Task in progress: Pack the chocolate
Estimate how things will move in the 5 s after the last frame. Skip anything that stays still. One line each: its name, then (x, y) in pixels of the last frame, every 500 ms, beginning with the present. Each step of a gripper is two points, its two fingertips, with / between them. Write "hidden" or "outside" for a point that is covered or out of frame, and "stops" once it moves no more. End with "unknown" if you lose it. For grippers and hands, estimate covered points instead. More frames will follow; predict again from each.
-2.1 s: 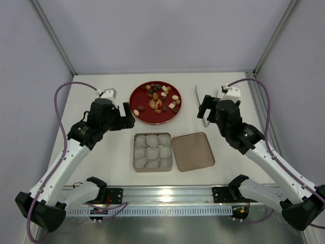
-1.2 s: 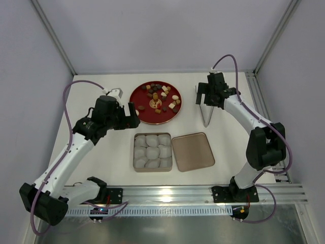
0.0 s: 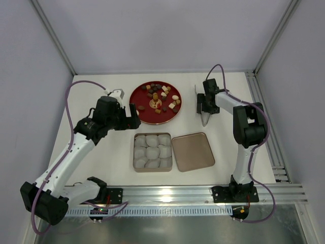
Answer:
metal tongs: (205, 105) (204, 104) (205, 105) (205, 103) (200, 102) (182, 105) (172, 103) (170, 103) stops
robot's right gripper: (200, 113)/(211, 114) (199, 111)/(211, 112) (202, 111)/(208, 112) (202, 104)/(209, 105) (198, 107)/(205, 107) (181, 109)/(188, 108) (171, 108)/(177, 107) (168, 108)/(174, 107) stops

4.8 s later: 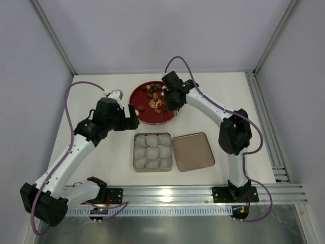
metal tongs: (170, 104) (170, 107) (166, 117) (157, 137) (154, 146) (154, 148) (153, 147) (156, 139) (162, 117) (157, 109) (153, 109)
dark brown square chocolate: (164, 97) (163, 99) (155, 107) (143, 128) (141, 138) (141, 141) (141, 143) stops
robot's left gripper: (120, 123)/(138, 122) (120, 123)/(138, 122) (115, 122)/(133, 119) (108, 121)/(127, 116) stops
robot's right gripper: (169, 110)/(173, 109) (169, 109)/(173, 108) (168, 119)/(172, 118) (158, 142)/(162, 140) (158, 151)/(162, 149) (156, 153)/(160, 151) (155, 153)/(160, 150) (156, 151)/(162, 148) (164, 117)/(170, 115) (157, 116)/(162, 113) (152, 114)/(158, 111)

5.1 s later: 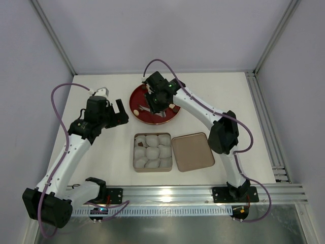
metal tongs: (153, 109) (152, 109) (151, 111) (151, 112) (152, 111) (155, 110) (161, 117) (162, 134) (164, 142) (165, 146) (165, 147)
brown oval chocolate: (141, 108) (141, 108) (141, 108) (143, 107) (144, 106) (147, 105) (151, 110) (150, 126) (153, 134) (155, 139) (154, 141)
robot's right gripper: (152, 114)/(158, 111) (152, 114)/(157, 111) (150, 115)/(156, 112) (151, 116)/(156, 113) (151, 114)/(155, 112) (154, 112)/(158, 111) (161, 121)/(165, 119) (164, 139)/(168, 137) (167, 149)/(171, 147) (168, 152)/(171, 150) (166, 152)/(171, 149)

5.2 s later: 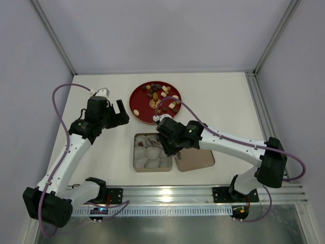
metal tongs: (165, 146) (166, 133) (169, 117) (172, 109) (172, 110) (172, 111) (172, 111) (173, 113) (174, 112) (176, 117) (178, 126)
small dark square chocolate: (165, 109) (165, 109) (165, 109) (165, 109) (165, 109) (165, 109) (165, 109) (166, 109) (167, 108) (166, 110) (165, 116)
robot's right gripper: (166, 152)/(172, 149) (166, 140)/(172, 136) (171, 112)/(177, 110) (173, 114)/(178, 112) (173, 115)/(178, 113) (173, 116)/(178, 114) (173, 116)/(178, 114) (174, 117)/(179, 115) (175, 117)/(178, 115) (176, 114)/(179, 113) (179, 132)/(183, 130)

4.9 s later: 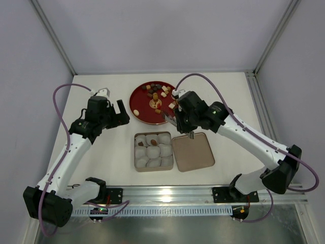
metal tongs: (178, 125) (177, 137) (178, 144) (176, 144) (176, 144) (175, 135) (177, 119) (180, 105) stops
small dark square chocolate: (166, 114) (164, 127) (166, 134) (165, 136) (164, 138) stops
robot's right gripper: (179, 129)/(182, 127) (180, 144)/(184, 143) (179, 149)/(182, 147) (177, 149)/(181, 148) (176, 150)/(181, 147) (175, 143)/(180, 141) (179, 110)/(185, 109) stops

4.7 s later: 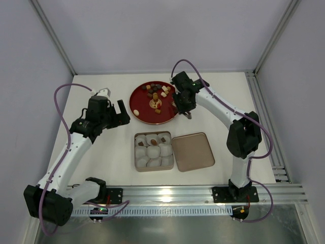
metal tongs: (180, 108) (180, 107) (180, 107) (180, 107) (180, 107) (180, 107) (179, 106) (176, 111) (169, 126) (162, 145) (156, 153)
white square chocolate: (174, 104) (174, 104) (174, 104) (174, 104) (174, 104) (173, 104) (173, 102) (169, 105) (158, 118) (148, 137) (142, 147)
robot's right gripper: (180, 114)/(186, 112) (181, 112)/(187, 110) (180, 112)/(186, 110) (180, 113)/(186, 111) (180, 113)/(186, 111) (180, 113)/(185, 111) (180, 111)/(184, 109) (177, 110)/(181, 108) (172, 123)/(176, 121) (164, 152)/(168, 149) (158, 158)/(162, 155)

